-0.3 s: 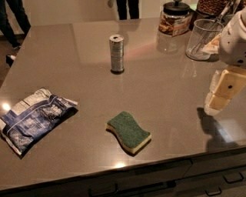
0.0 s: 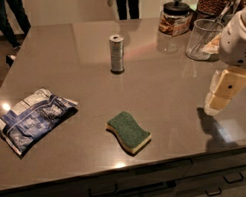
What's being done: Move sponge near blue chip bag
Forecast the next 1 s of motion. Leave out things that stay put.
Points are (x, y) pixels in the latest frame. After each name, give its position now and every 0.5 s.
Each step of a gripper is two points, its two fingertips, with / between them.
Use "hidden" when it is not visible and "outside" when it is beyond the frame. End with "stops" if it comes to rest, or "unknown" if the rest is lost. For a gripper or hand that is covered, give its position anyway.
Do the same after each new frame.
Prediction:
robot gripper: (209, 113)/(204, 50) (195, 98)/(197, 41) (178, 83)/(186, 34)

